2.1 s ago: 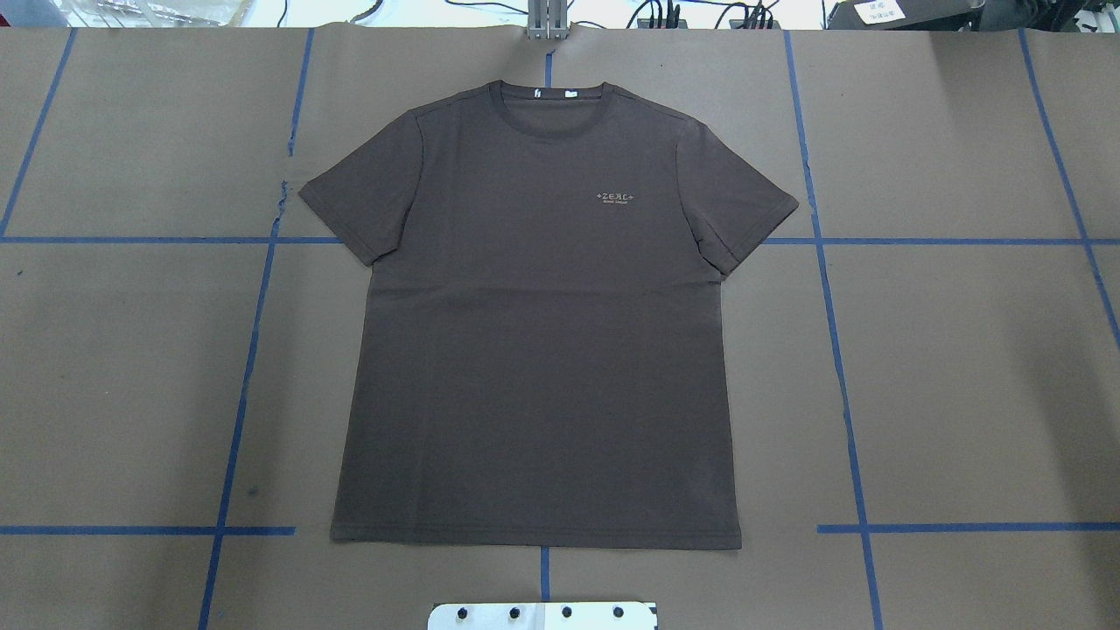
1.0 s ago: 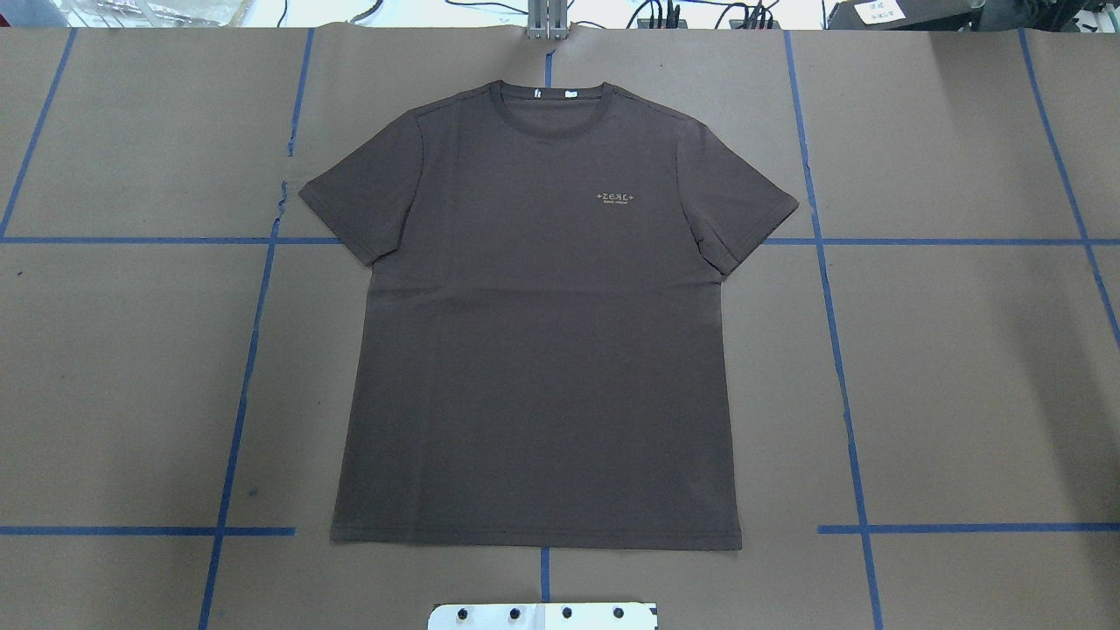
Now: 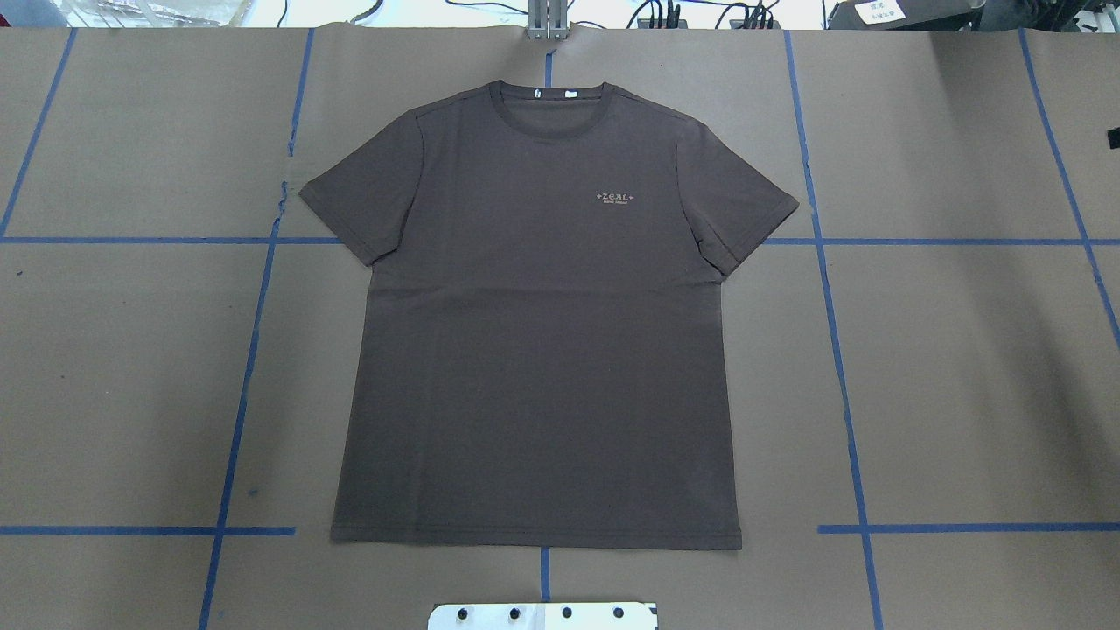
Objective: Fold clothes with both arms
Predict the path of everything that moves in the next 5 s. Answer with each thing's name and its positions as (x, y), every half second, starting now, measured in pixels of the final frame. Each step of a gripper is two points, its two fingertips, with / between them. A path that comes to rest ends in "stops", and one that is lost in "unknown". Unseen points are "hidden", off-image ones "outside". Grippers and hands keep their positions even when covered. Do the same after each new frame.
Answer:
robot's right gripper: (1116, 142)/outside (900, 105)/(959, 109) (783, 143)/(835, 148) (758, 168)/(800, 171) (756, 188)/(797, 190) (761, 195)/(801, 197) (766, 197)/(795, 199) (760, 182)/(761, 182) (682, 162)/(684, 162) (641, 164)/(643, 164) (621, 150)/(646, 153)

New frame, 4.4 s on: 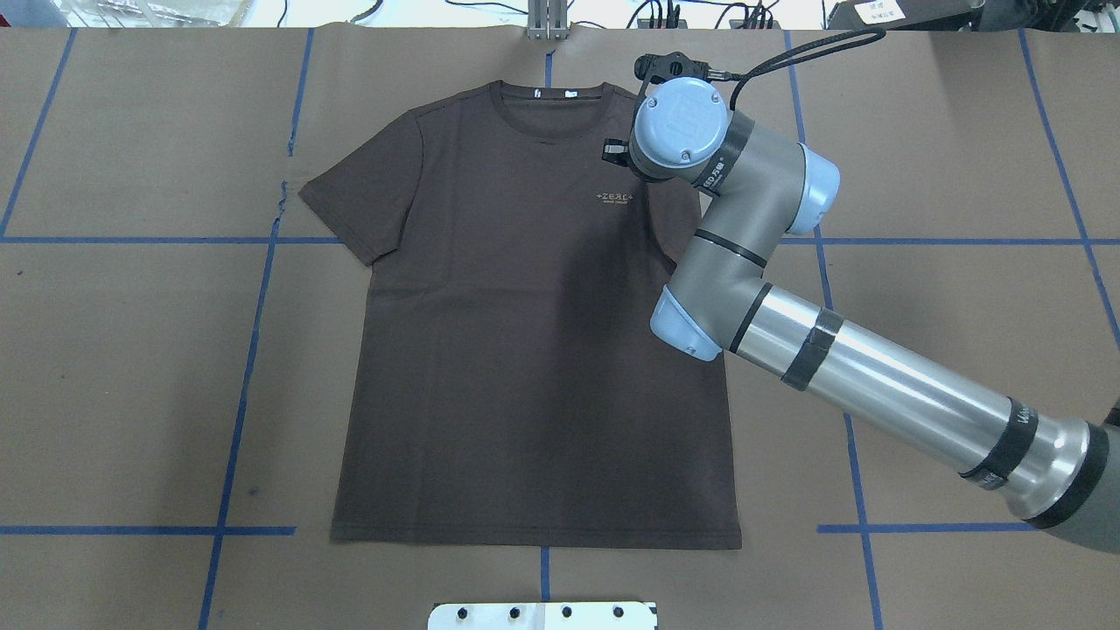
robot's left gripper: outside outside outside (85, 49)/(138, 78) (220, 101)/(274, 103) (279, 162)/(318, 160) (292, 174)/(326, 173) (298, 182)/(332, 181) (299, 189)/(333, 189) (316, 190)/(324, 190) (348, 173)/(350, 173)
robot's right gripper: (646, 165)/(647, 165) (622, 159)/(640, 162) (684, 102)/(747, 104) (894, 73)/(959, 64) (1050, 98)/(1110, 85) (1063, 106)/outside stops

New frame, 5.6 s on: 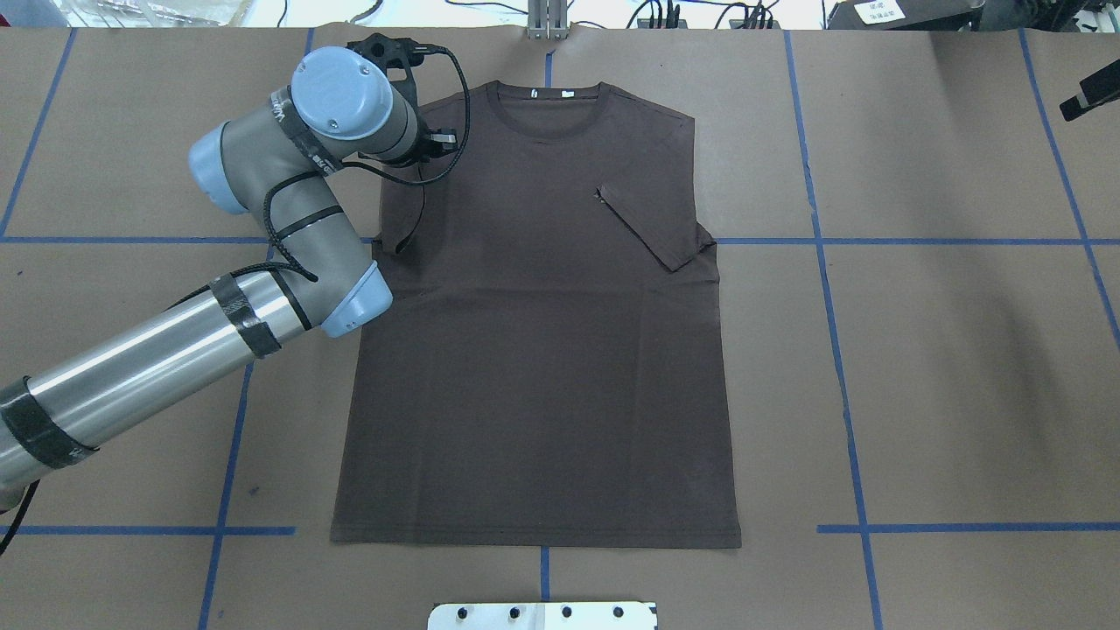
robot's left gripper: (423, 155)/(424, 155) (422, 157)/(448, 157) (397, 173)/(460, 176) (377, 243)/(442, 246) (361, 372)/(427, 372) (330, 486)/(396, 480) (326, 511)/(378, 505) (326, 520)/(377, 514) (335, 522)/(372, 518) (356, 520)/(358, 520) (361, 520)/(362, 520)
robot's right gripper: (1067, 112)/outside (1067, 111)/outside (967, 128)/(1033, 126) (809, 265)/(882, 275) (730, 424)/(800, 438) (710, 483)/(780, 497) (711, 486)/(781, 500) (711, 485)/(781, 499) (711, 485)/(781, 499) (708, 491)/(777, 506) (705, 508)/(750, 524)

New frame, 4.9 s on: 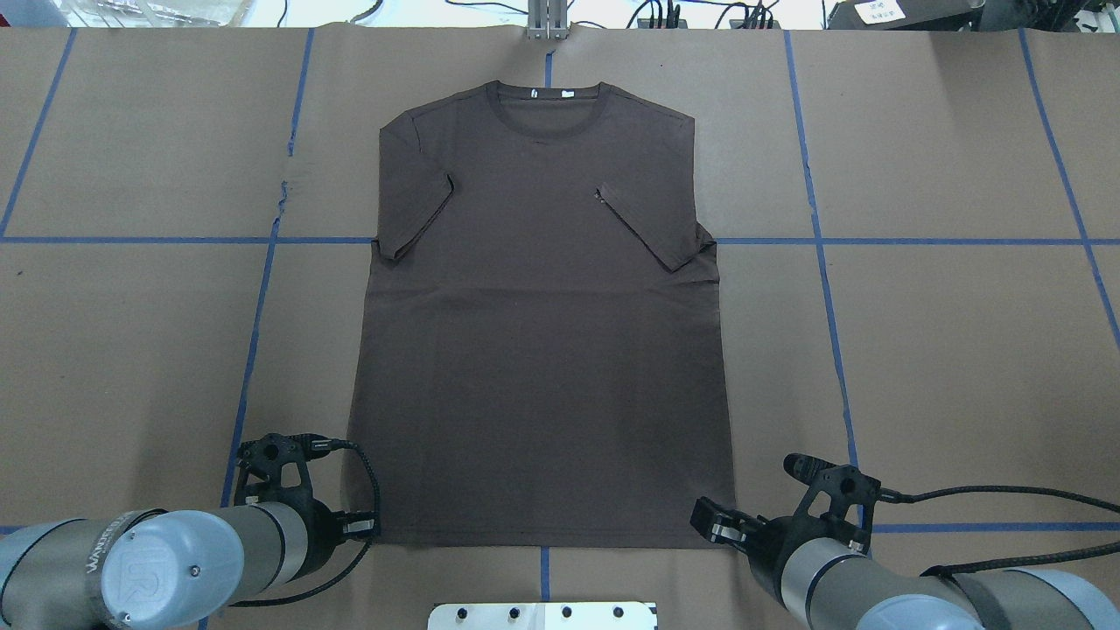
dark brown T-shirt: (541, 324) (541, 324) (541, 324) (541, 324) (541, 324) (541, 324) (540, 336) (537, 380) (537, 423) (527, 338) (522, 303)
robot's left gripper: (360, 520)/(362, 520) (361, 521)/(363, 520) (362, 523)/(363, 523) (361, 524)/(363, 524) (362, 526)/(364, 526) (363, 526)/(364, 526) (369, 527)/(371, 527) (355, 570)/(357, 570) (339, 541)/(341, 541) (309, 367)/(312, 367) (318, 262)/(320, 262)
robot's right gripper: (703, 507)/(752, 524) (709, 518)/(752, 534) (716, 524)/(744, 534) (719, 528)/(746, 538) (724, 532)/(756, 542) (728, 535)/(739, 539) (724, 530)/(725, 531) (765, 538)/(766, 539) (792, 500)/(794, 500) (768, 333)/(770, 333) (729, 223)/(730, 224)

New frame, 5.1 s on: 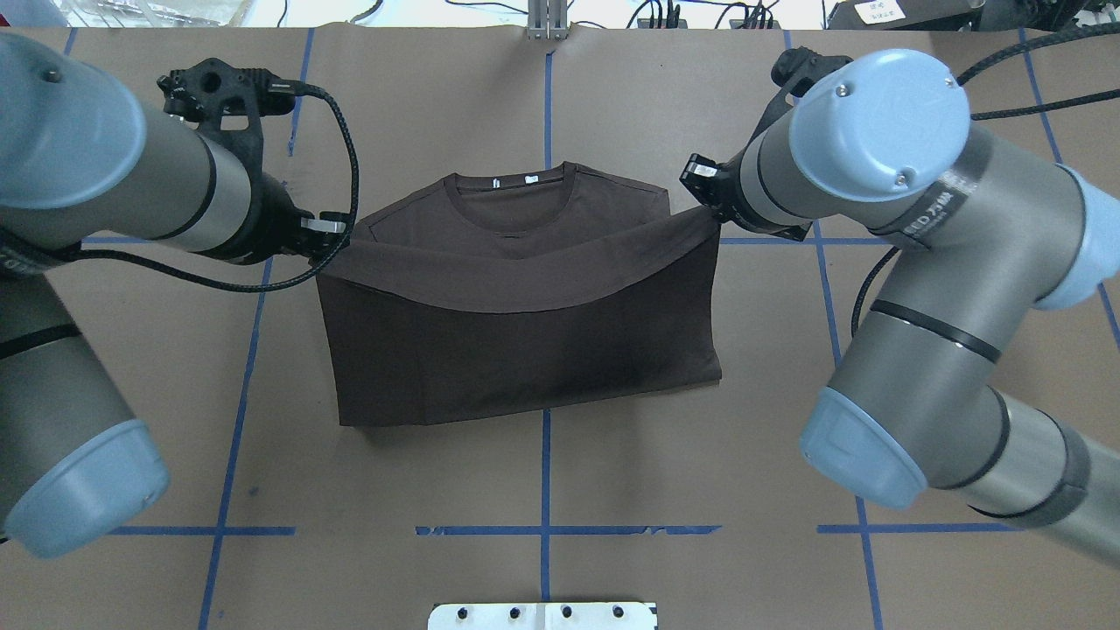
dark brown T-shirt: (521, 297) (521, 294) (521, 290) (521, 287) (521, 285) (521, 285) (513, 281) (503, 276) (480, 263) (452, 231) (446, 213)
robot's left gripper: (321, 249)/(323, 249) (337, 201)/(338, 201) (348, 194)/(349, 194) (324, 199)/(350, 203) (294, 288)/(357, 291) (330, 379)/(363, 374) (344, 394)/(361, 391) (347, 387)/(347, 387) (280, 269)/(281, 269) (293, 124)/(295, 124) (293, 80)/(303, 82)
robot's right gripper: (720, 213)/(722, 213) (677, 181)/(678, 181) (680, 164)/(681, 165) (671, 165)/(692, 171) (660, 166)/(720, 181) (659, 167)/(723, 182) (660, 168)/(724, 182) (663, 169)/(726, 184) (662, 169)/(725, 184) (657, 167)/(721, 183) (638, 175)/(702, 193)

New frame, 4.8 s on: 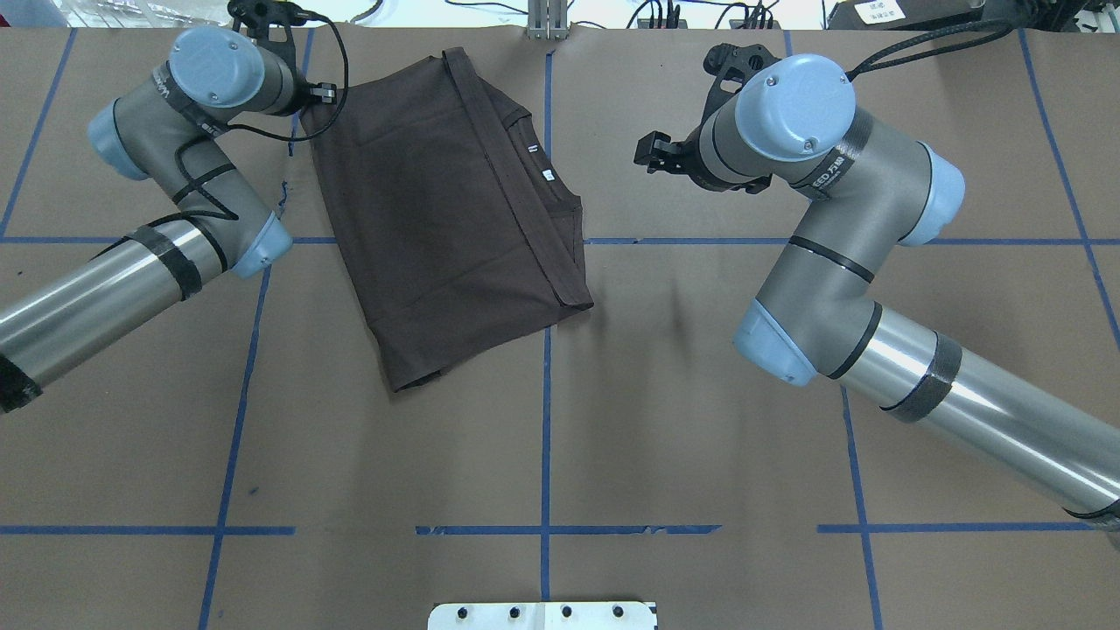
dark brown T-shirt: (448, 214) (443, 212) (439, 210) (439, 210) (439, 210) (439, 210) (446, 214) (480, 233) (529, 280) (555, 304) (555, 304)
robot's left gripper: (306, 91)/(309, 91) (264, 67)/(303, 75) (245, 63)/(305, 77) stops
robot's right gripper: (648, 170)/(712, 186) (596, 168)/(659, 189) (534, 172)/(580, 192) (542, 190)/(581, 201) (551, 215)/(585, 223) (554, 229)/(582, 235) (566, 231)/(567, 232) (610, 266)/(611, 267) (653, 362)/(654, 362) (661, 381)/(680, 382) (628, 426)/(694, 419)

